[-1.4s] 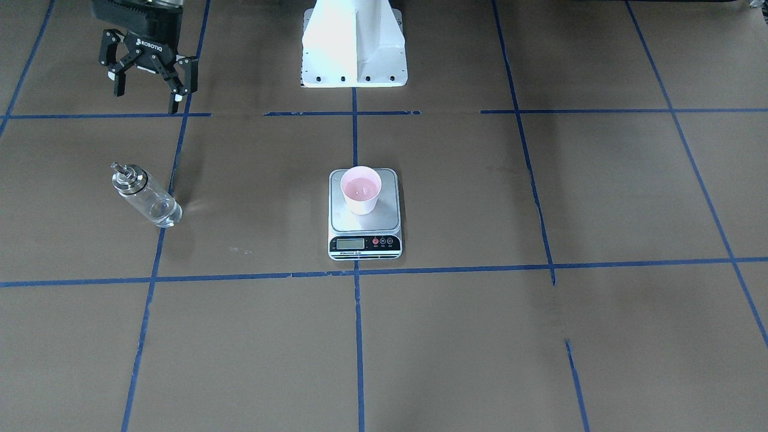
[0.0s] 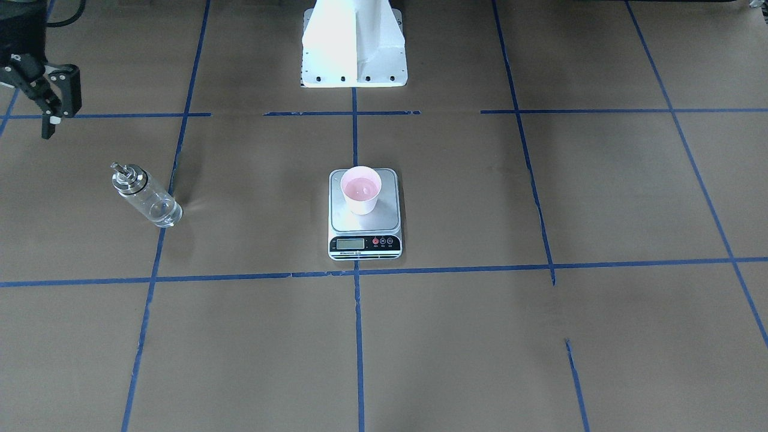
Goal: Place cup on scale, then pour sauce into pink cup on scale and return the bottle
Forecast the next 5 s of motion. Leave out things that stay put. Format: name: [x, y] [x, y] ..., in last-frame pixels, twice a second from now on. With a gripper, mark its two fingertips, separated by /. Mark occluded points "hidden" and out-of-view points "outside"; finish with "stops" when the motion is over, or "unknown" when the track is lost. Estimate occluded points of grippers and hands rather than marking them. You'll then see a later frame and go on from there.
robot's right gripper: [47, 133]/outside outside outside outside outside outside outside outside outside outside outside

